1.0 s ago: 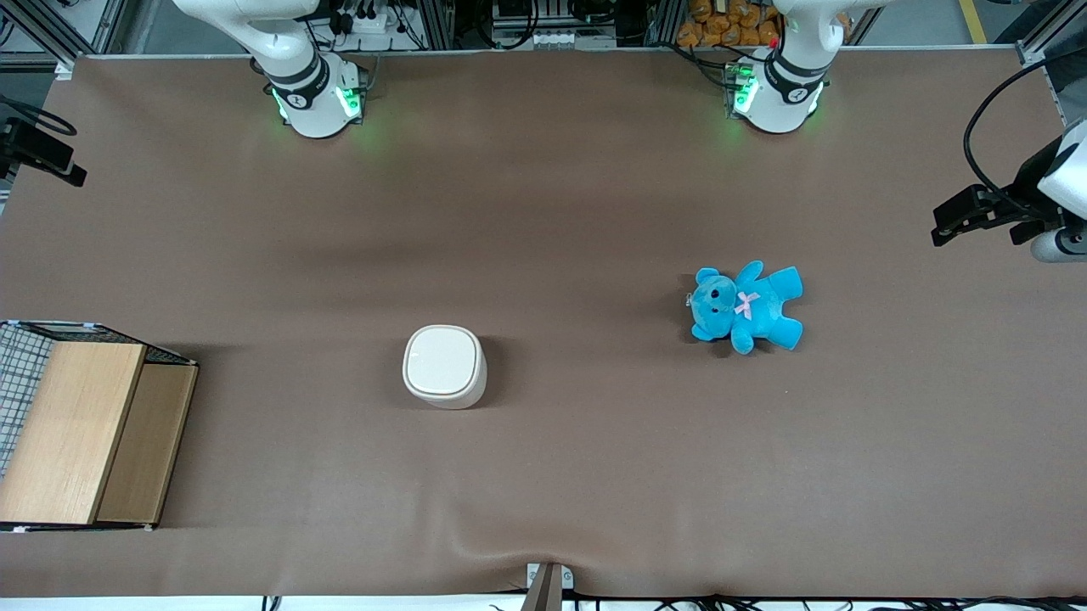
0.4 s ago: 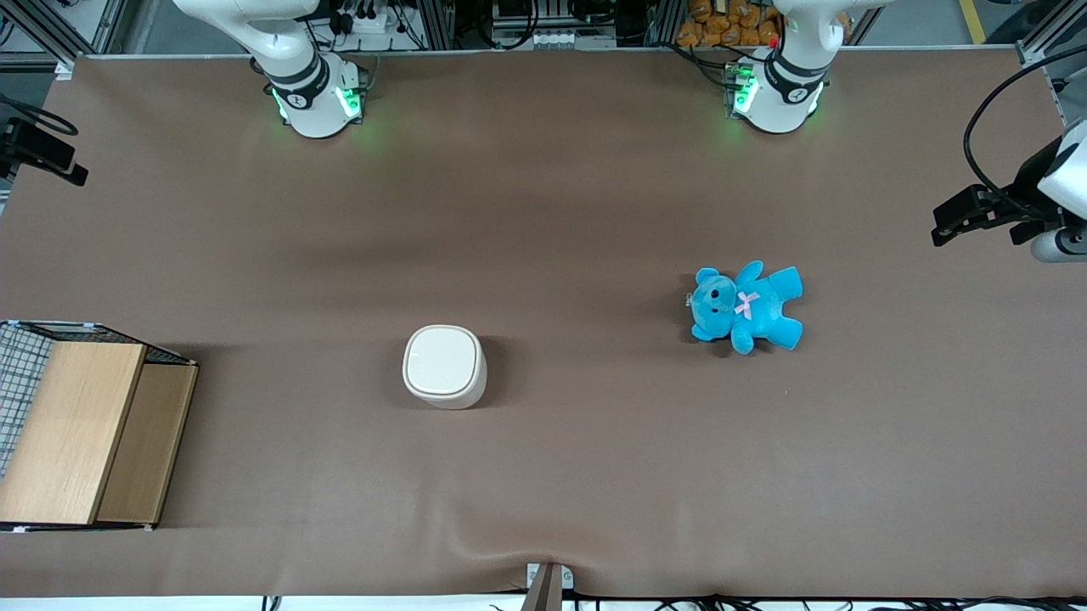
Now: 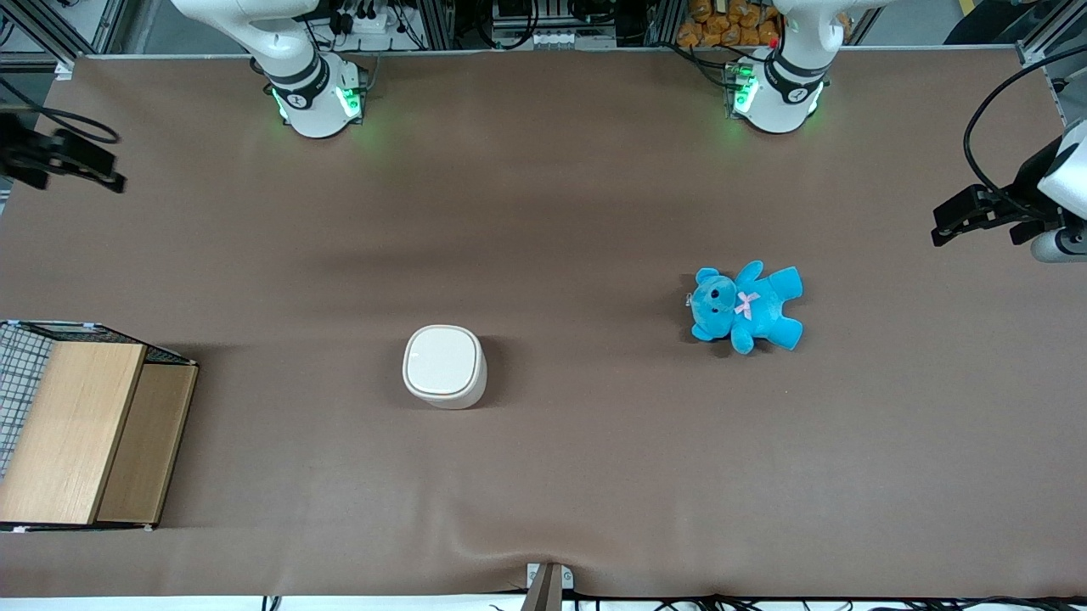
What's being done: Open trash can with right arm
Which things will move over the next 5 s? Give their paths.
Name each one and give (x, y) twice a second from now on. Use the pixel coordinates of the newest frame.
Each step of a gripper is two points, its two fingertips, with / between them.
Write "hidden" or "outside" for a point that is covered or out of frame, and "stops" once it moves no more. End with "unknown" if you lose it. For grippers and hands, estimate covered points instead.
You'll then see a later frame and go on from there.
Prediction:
gripper: (50, 179)/(122, 184) (161, 243)/(226, 240) (266, 294)/(326, 291) (354, 311)/(408, 311) (375, 320)/(427, 323) (385, 323)/(430, 326) (408, 329)/(414, 330) (414, 340)/(414, 340) stops

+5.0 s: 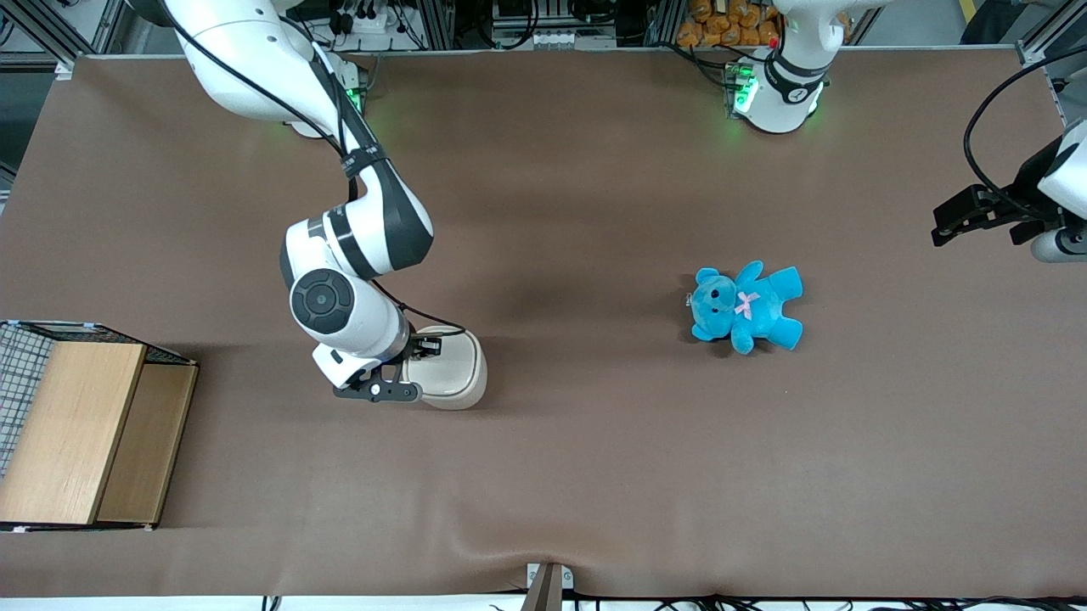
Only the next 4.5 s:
gripper: (415, 343)/(416, 343) (404, 346)/(405, 346) (350, 329)/(351, 329) (238, 311)/(238, 311) (113, 260)/(142, 259) (30, 192)/(101, 197) outside/(71, 158) (23, 150)/(96, 154) (19, 155)/(94, 160) (18, 159)/(93, 164)

